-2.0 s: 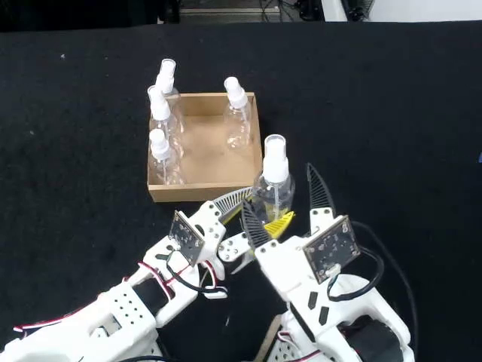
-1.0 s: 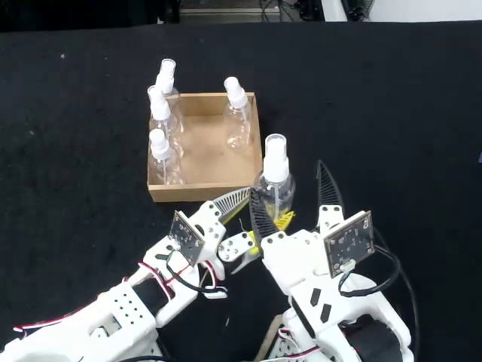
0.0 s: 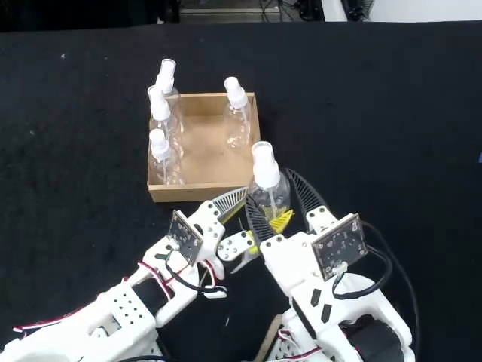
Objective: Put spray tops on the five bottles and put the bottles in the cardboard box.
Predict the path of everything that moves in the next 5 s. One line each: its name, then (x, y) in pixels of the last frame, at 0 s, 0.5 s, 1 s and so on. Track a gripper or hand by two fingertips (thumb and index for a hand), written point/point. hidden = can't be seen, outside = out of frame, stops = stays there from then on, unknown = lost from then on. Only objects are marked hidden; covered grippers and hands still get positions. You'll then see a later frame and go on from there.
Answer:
clear spray bottle with white top: (268, 192) (270, 190) (280, 174) (280, 166) (279, 165) (278, 164) (277, 163) (271, 158) (269, 156) (257, 151) (250, 146)
left gripper: (258, 186)/(294, 210) (258, 187)/(298, 215) (258, 182)/(292, 210) (256, 178)/(288, 204) (254, 176)/(287, 202) (254, 176)/(286, 201) (253, 176)/(284, 200) (248, 172)/(279, 196) (243, 171)/(274, 198) (231, 166)/(267, 191) (225, 162)/(262, 187)
right gripper: (246, 193)/(285, 168) (249, 192)/(287, 168) (270, 166)/(303, 155) (269, 171)/(290, 164) (271, 179)/(311, 168) (278, 175)/(349, 160) (259, 166)/(322, 160) (258, 158)/(321, 158) (251, 156)/(315, 154) (234, 158)/(301, 144) (225, 153)/(293, 134)

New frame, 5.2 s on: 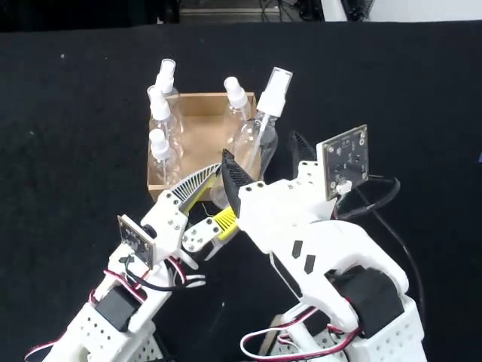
clear spray bottle with white top: (249, 146) (245, 143) (239, 138) (235, 135) (235, 135) (230, 133) (228, 132) (247, 122) (258, 113) (264, 111) (260, 126)
left gripper: (224, 162)/(261, 187) (221, 160)/(257, 186) (214, 156)/(249, 186) (211, 155)/(245, 186) (211, 155)/(244, 184) (207, 152)/(243, 180) (205, 150)/(249, 184) (201, 149)/(254, 181) (194, 165)/(249, 195) (178, 181)/(232, 205) (132, 185)/(176, 190)
right gripper: (224, 149)/(292, 130) (222, 135)/(288, 129) (217, 126)/(279, 123) (214, 126)/(270, 122) (213, 127)/(263, 123) (208, 126)/(256, 122) (203, 125)/(252, 121) (224, 113)/(271, 110) (236, 107)/(281, 106) (244, 106)/(286, 106) (241, 120)/(281, 117)

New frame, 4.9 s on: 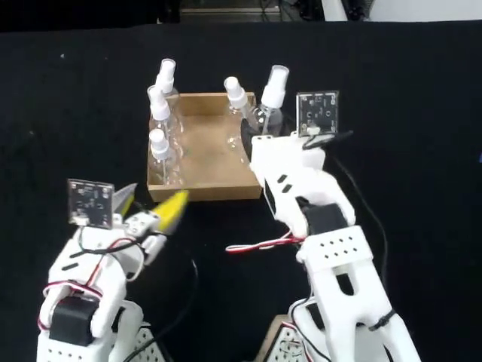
clear spray bottle with white top: (262, 125) (251, 131) (248, 133) (246, 136) (244, 141) (242, 141) (241, 141) (243, 142) (244, 142) (245, 146) (246, 149)
left gripper: (138, 183)/(188, 191) (108, 191)/(125, 187) (111, 184)/(127, 181) (107, 182)/(123, 178) (98, 183)/(114, 177) stops
right gripper: (243, 118)/(283, 117) (231, 125)/(271, 120) (230, 128)/(267, 123) (228, 134)/(264, 127) (226, 142)/(261, 132) (225, 144)/(260, 133) (225, 144)/(259, 134) (227, 144)/(263, 134) (225, 149)/(268, 133) (225, 149)/(272, 132) (225, 149)/(276, 131)

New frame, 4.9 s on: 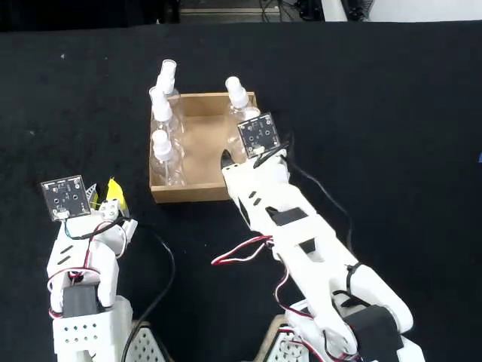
left gripper: (96, 183)/(112, 177) (96, 183)/(112, 177) (96, 183)/(112, 177) (96, 183)/(112, 177) (96, 183)/(112, 177) (96, 183)/(112, 177) (96, 183)/(112, 177) (96, 183)/(112, 177) (98, 188)/(106, 185) (97, 212)/(103, 211) (95, 237)/(101, 236)
right gripper: (224, 149)/(276, 131) (226, 148)/(277, 130) (226, 144)/(277, 127) (225, 138)/(278, 122) (225, 132)/(279, 118) (227, 128)/(283, 115) (230, 122)/(294, 109) (288, 125)/(342, 117) (321, 175)/(347, 172) (322, 218)/(334, 216) (320, 239)/(328, 238)

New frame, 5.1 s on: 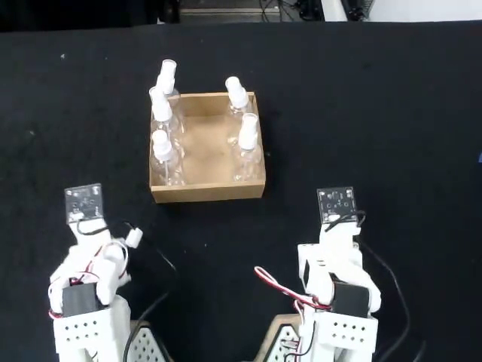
hand on the left: outside outside outside outside (39, 261)/(49, 238) (76, 246)/(72, 221) (82, 245)/(75, 216) (80, 246)/(75, 218) (78, 243)/(75, 221) stops
hand on the right: outside outside outside (72, 356)/(80, 332) (114, 294)/(137, 263) (112, 245)/(131, 208) (121, 239)/(127, 225) (122, 229)/(124, 217) (116, 226)/(116, 214) (114, 227)/(116, 211) (113, 228)/(119, 207)

